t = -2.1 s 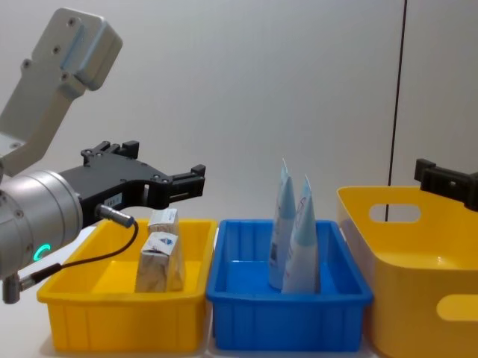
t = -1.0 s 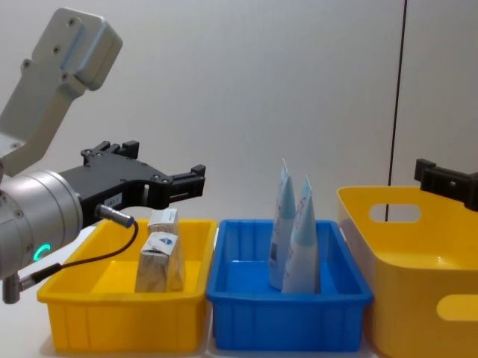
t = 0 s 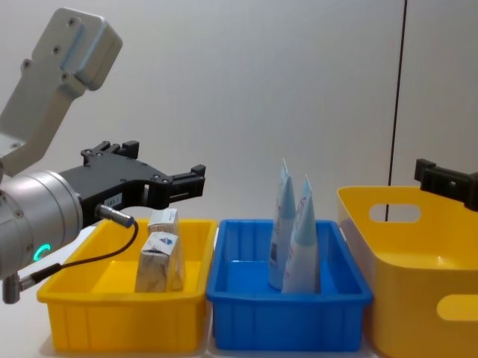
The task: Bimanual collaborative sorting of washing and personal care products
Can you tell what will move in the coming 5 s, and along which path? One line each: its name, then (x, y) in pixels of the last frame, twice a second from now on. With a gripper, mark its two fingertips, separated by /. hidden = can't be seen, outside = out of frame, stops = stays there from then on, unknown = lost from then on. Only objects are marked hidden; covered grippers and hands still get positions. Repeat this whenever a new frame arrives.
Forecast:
left gripper: (133, 148)/(199, 174) (132, 152)/(197, 177) (125, 183)/(190, 204) (134, 221)/(196, 243) (133, 240)/(196, 263) (119, 235)/(184, 255) (117, 235)/(181, 253) (117, 236)/(181, 252) (126, 239)/(188, 255) (131, 239)/(192, 257) (139, 241)/(191, 259)

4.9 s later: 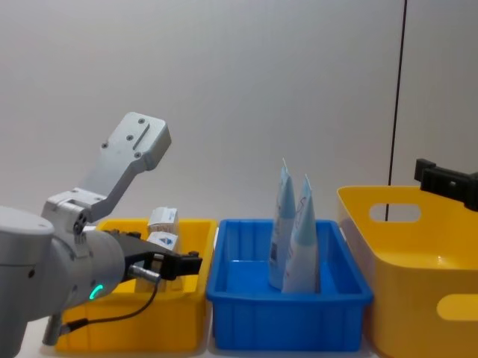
white leaf-patterned tissue pack: (157, 274) (158, 273) (159, 272) (158, 249) (158, 194) (172, 147) (201, 128) (235, 132) (269, 150) (295, 173) (307, 193)
left gripper: (136, 240)/(193, 260) (150, 243)/(184, 258) (157, 246)/(179, 256) (155, 222)/(177, 231) (154, 165)/(174, 174) (164, 117)/(182, 124) (189, 95)/(205, 101) (220, 94)/(231, 100) (249, 104)/(258, 112) (267, 116)/(276, 129) (276, 131)/(285, 145)

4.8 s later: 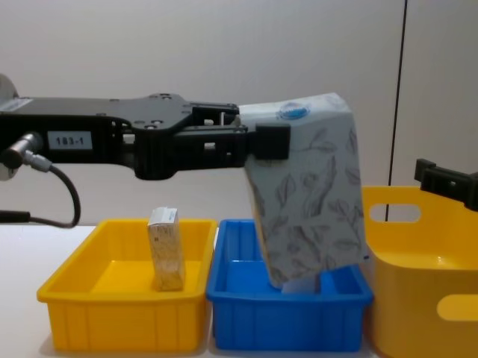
white leaf-patterned tissue pack: (305, 189) (310, 198) (312, 203) stops
left gripper: (274, 127)/(283, 141) (278, 136)/(288, 151) (279, 139)/(289, 155) stops
right gripper: (421, 169)/(477, 161) (421, 169)/(477, 161) (421, 169)/(477, 161) (416, 172)/(470, 160) (412, 175)/(462, 159) (428, 195)/(459, 168) (450, 219)/(458, 180) (472, 244)/(456, 192) (445, 247)/(430, 190) (412, 268)/(400, 203) (376, 271)/(368, 205)

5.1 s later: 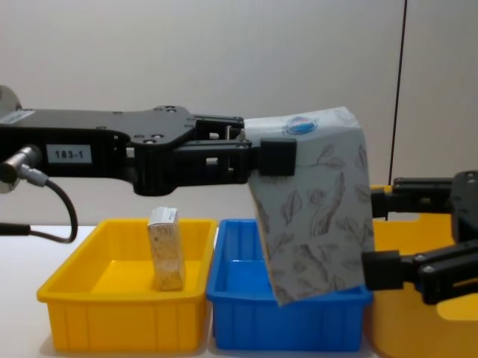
white leaf-patterned tissue pack: (313, 204) (313, 204) (313, 204) (311, 202) (310, 204) (307, 203) (314, 207) (341, 194) (378, 170) (416, 146) (453, 122)
left gripper: (280, 139)/(290, 156) (280, 139)/(290, 156) (280, 139)/(290, 156) (280, 138)/(289, 154) (280, 133)/(290, 154) (279, 129)/(295, 169) (255, 120)/(277, 154) (201, 98)/(227, 120) (189, 99)/(216, 118) (178, 99)/(205, 115) (167, 99)/(193, 113)
right gripper: (369, 270)/(361, 204) (339, 267)/(336, 203) (317, 263)/(318, 203) (308, 248)/(310, 219) (306, 245)/(308, 219) (304, 244)/(306, 218) (311, 248)/(313, 222) (339, 233)/(343, 212) (372, 204)/(380, 188) (406, 175)/(418, 164) (439, 146)/(455, 139)

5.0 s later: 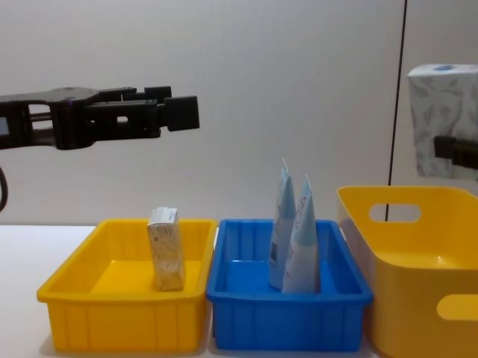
white leaf-patterned tissue pack: (453, 122) (459, 146) (444, 178) (435, 191) (416, 263) (412, 280) stops
right gripper: (439, 146)/(455, 139) (448, 167)/(465, 162) (433, 198)/(451, 192) (423, 211)/(443, 206) (410, 219)/(457, 207) (396, 217)/(454, 204) (363, 205)/(420, 191) (325, 197)/(383, 182) (300, 200)/(359, 185) (285, 210)/(346, 196) (280, 221)/(343, 207)

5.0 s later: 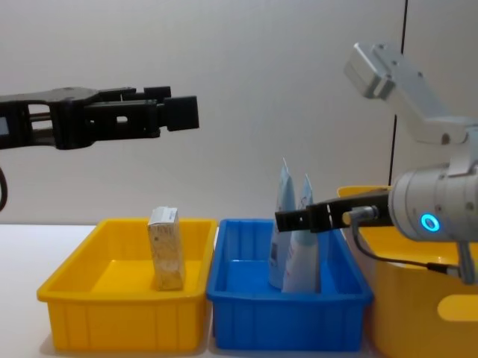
white and light blue cleanser tube: (302, 250) (302, 250) (302, 250) (306, 248) (308, 238) (308, 212) (315, 180) (353, 117) (391, 55) (429, 44) (443, 83)
right gripper: (280, 221)/(343, 207) (277, 222)/(337, 207) (279, 219)/(338, 206) (292, 216)/(322, 209) (301, 203)/(314, 199) (305, 173)/(317, 170) (316, 137)/(328, 134) (360, 75)/(372, 73) (404, 12)/(416, 12) (443, 0)/(455, 0) (455, 39)/(467, 36)

